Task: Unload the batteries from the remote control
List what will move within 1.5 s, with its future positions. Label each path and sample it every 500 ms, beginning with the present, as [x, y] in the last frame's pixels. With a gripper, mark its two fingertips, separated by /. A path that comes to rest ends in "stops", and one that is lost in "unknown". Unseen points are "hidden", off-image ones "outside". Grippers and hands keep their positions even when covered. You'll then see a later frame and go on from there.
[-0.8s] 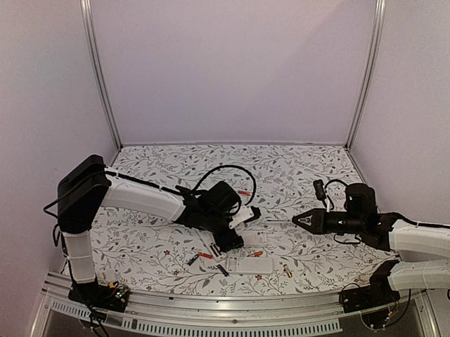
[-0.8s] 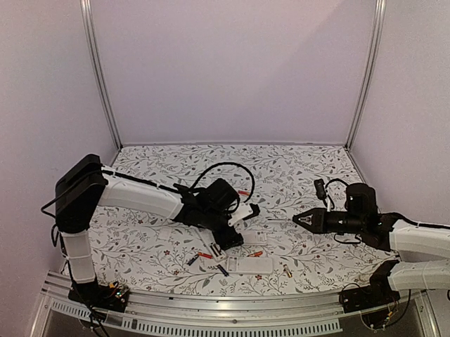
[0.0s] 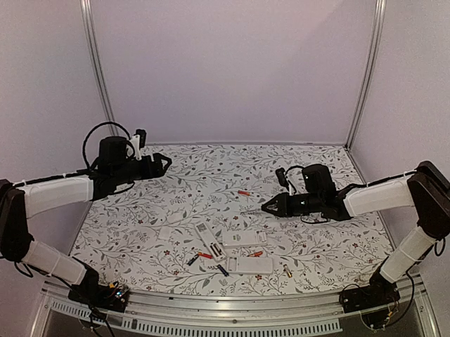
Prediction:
clear-handled screwdriver: [259, 210] [253, 222] [252, 225] [252, 225]
robot's left gripper: [154, 164]/[172, 161] [139, 165]/[156, 161] [135, 164]/[152, 160] [95, 174]/[114, 165]
robot's right gripper: [263, 208]/[264, 208] [253, 214]/[258, 214] [254, 214]/[270, 214] [298, 174]/[319, 178]

